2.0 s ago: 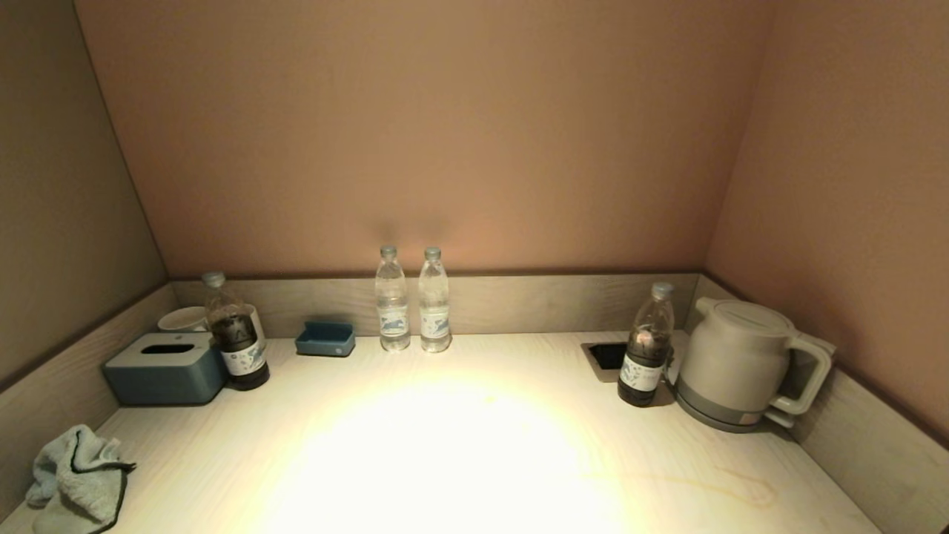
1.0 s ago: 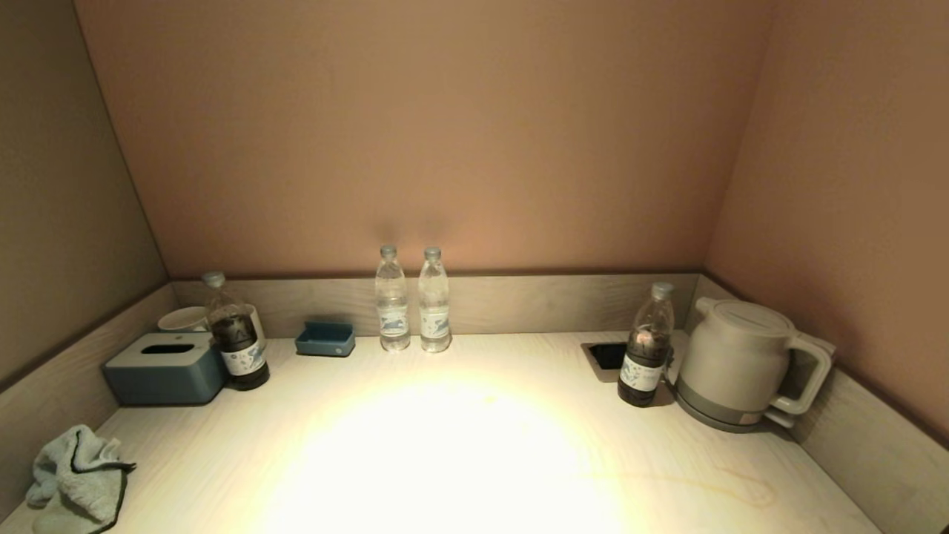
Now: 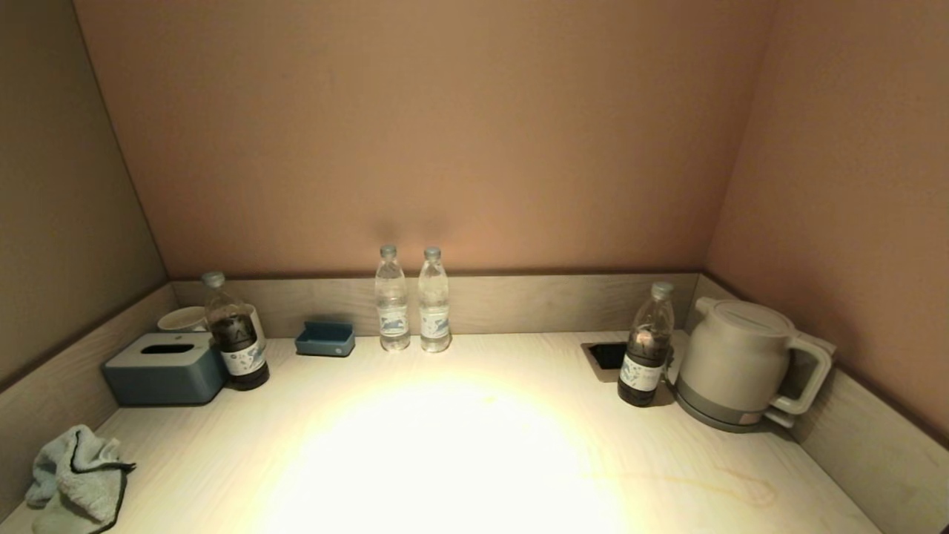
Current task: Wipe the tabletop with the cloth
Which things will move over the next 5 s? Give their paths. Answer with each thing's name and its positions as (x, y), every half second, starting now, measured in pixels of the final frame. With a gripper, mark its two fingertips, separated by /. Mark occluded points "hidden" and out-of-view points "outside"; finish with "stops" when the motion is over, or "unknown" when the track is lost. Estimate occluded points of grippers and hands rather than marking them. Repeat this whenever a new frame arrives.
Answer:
light grey cloth: (76, 482) (76, 482) (76, 482) (76, 482) (76, 482) (76, 482) (76, 478) (77, 474) (154, 443) (250, 404) (318, 407)
robot's left gripper: outside (38, 474)/(41, 472) (62, 470)/(65, 469) (64, 459)/(82, 452) (34, 473)/(102, 443) (31, 480)/(113, 443) (64, 476)/(99, 460) (77, 457)/(81, 455) (116, 374)/(120, 372) (238, 340)/(241, 339) (305, 360)/(308, 359)

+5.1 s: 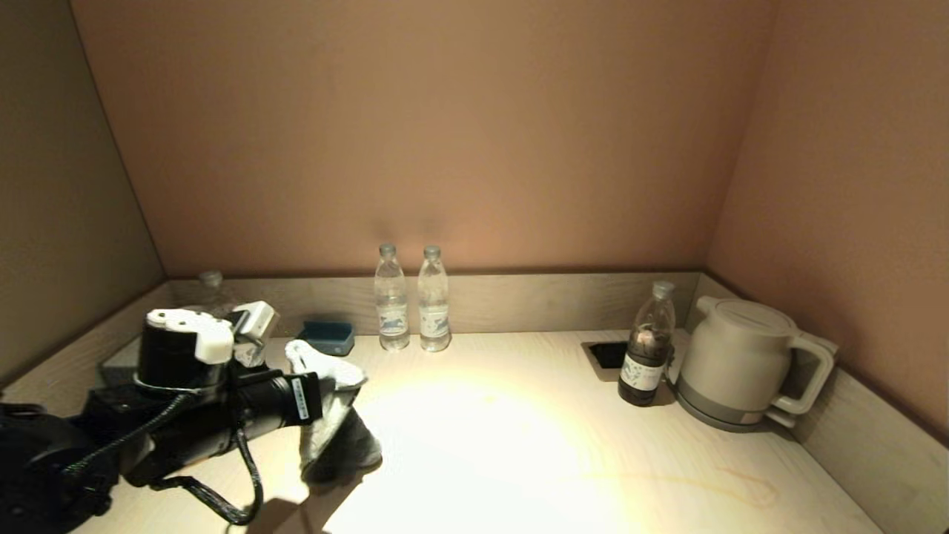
light grey cloth: (332, 414) (365, 458) (378, 473) (377, 472) (396, 448) (428, 423) (461, 397) (467, 397) (464, 401) (461, 404) (460, 409)
robot's left gripper: (330, 377)/(333, 376) (381, 432)/(383, 432) (395, 456)/(398, 456) (394, 447)/(397, 447) (417, 425)/(420, 426) (458, 405)/(461, 405) (487, 362)/(490, 362) (493, 364)/(496, 365) (491, 375)/(493, 375) (479, 380)/(482, 381) (482, 381)/(484, 382)

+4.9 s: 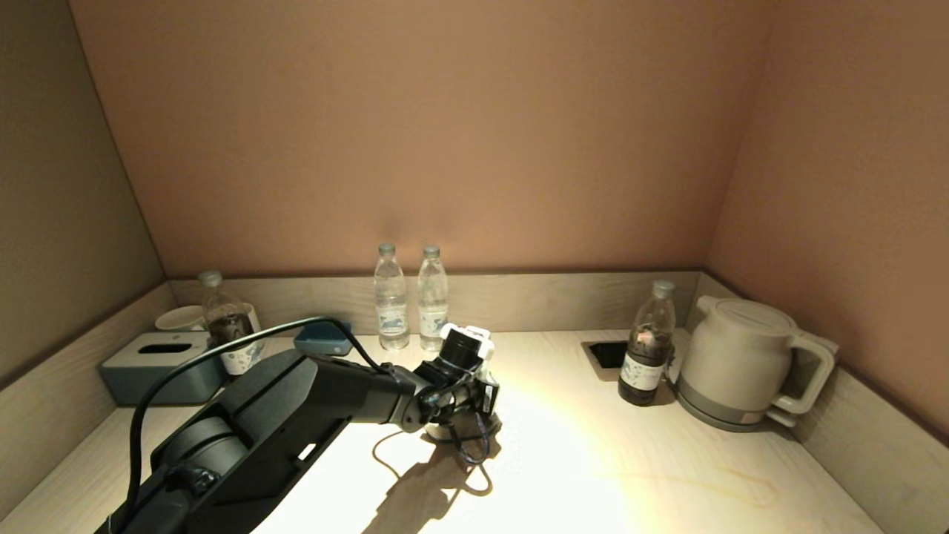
light grey cloth: (461, 406) (454, 424) (447, 441) (437, 454) (412, 449) (387, 444) (370, 442) (373, 448) (372, 452) (347, 445) (340, 444)
robot's left gripper: (479, 381)/(481, 381) (508, 395)/(511, 396) (485, 419)/(488, 420) (437, 461)/(440, 462) (379, 463)/(383, 463) (372, 441)/(375, 442) (417, 420)/(420, 420) (439, 453)/(442, 454) (384, 439)/(387, 439) (346, 437)/(349, 437) (365, 424)/(368, 424)

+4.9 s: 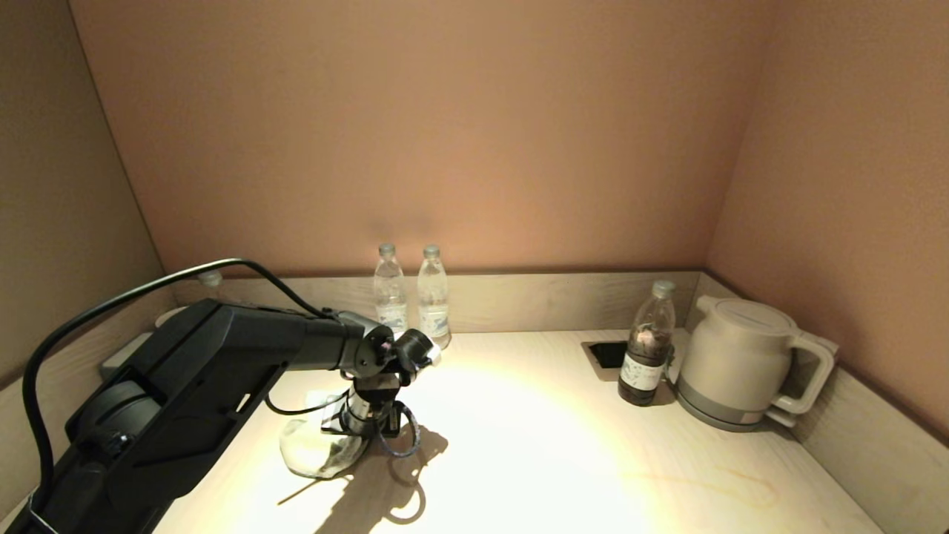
light grey cloth: (329, 441) (369, 452) (392, 477) (368, 501) (342, 482) (351, 459) (374, 439) (407, 421) (436, 400) (458, 386) (468, 381)
robot's left gripper: (355, 428)/(358, 428) (392, 425)/(396, 425) (419, 483)/(423, 484) (386, 498)/(389, 499) (356, 480)/(360, 481) (368, 448)/(371, 448) (417, 412)/(420, 412) (437, 400)/(439, 400) (472, 357)/(475, 358) (488, 342)/(490, 343) (496, 360)/(498, 361)

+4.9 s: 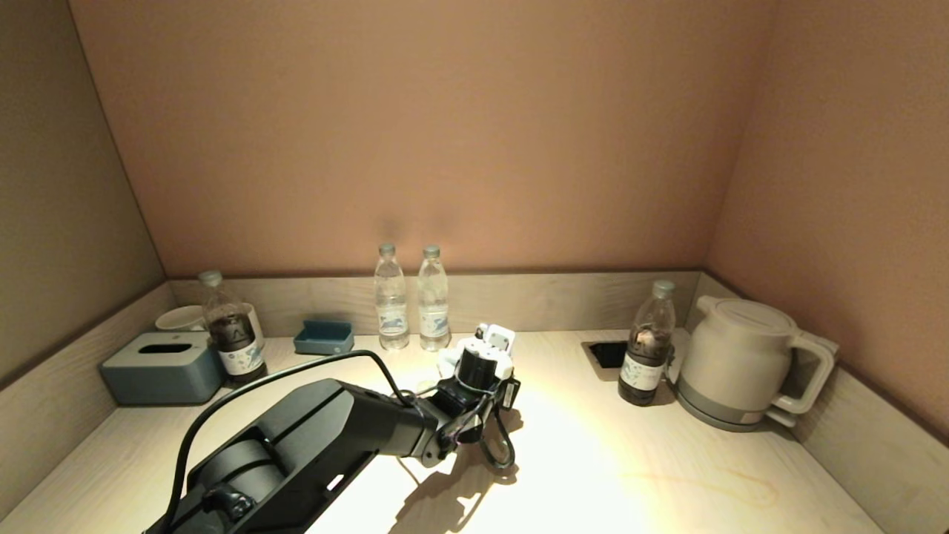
light grey cloth: (469, 380) (466, 391) (467, 401) (475, 414) (480, 436) (485, 458) (484, 465) (476, 459) (469, 440) (469, 404) (475, 388)
robot's left gripper: (495, 359)/(497, 360) (493, 368)/(495, 369) (485, 382)/(488, 383) (501, 413)/(504, 414) (516, 452)/(520, 454) (500, 484)/(503, 485) (474, 481)/(477, 482) (446, 502)/(450, 503) (441, 466)/(444, 467) (450, 417)/(453, 418) (445, 405)/(448, 405)

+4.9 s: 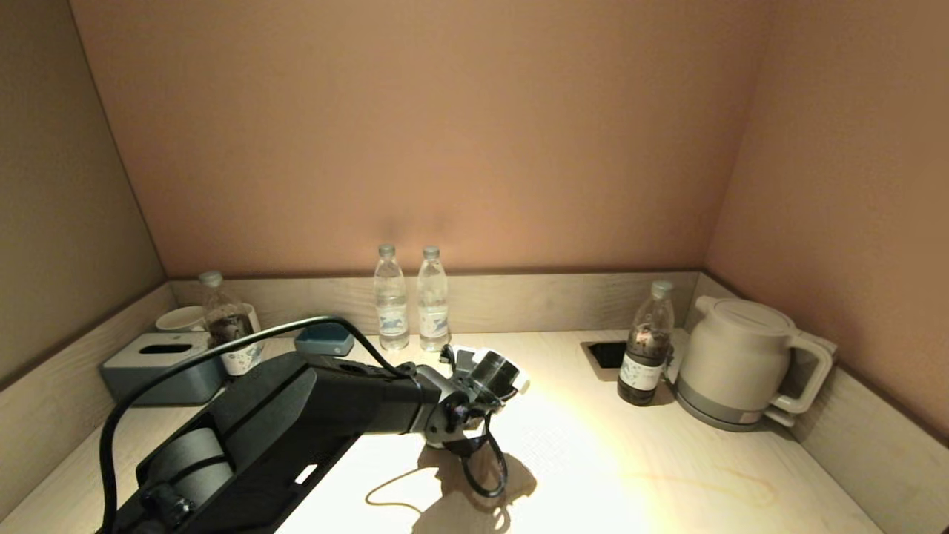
light grey cloth: (472, 386) (483, 393) (494, 401) (492, 449) (503, 501) (514, 479) (496, 416) (478, 353) (478, 359) (487, 400) (496, 440)
robot's left gripper: (448, 408)/(451, 408) (444, 390)/(447, 390) (466, 398)/(469, 399) (467, 440)/(470, 441) (460, 519)/(464, 520) (453, 477)/(458, 477) (420, 328)/(425, 327) (448, 293)/(452, 292) (484, 319)/(488, 318) (487, 370)/(491, 370) (503, 407)/(506, 408)
robot's right gripper: outside outside outside outside outside outside outside outside outside (812, 438)/(813, 438) (720, 304)/(720, 305)

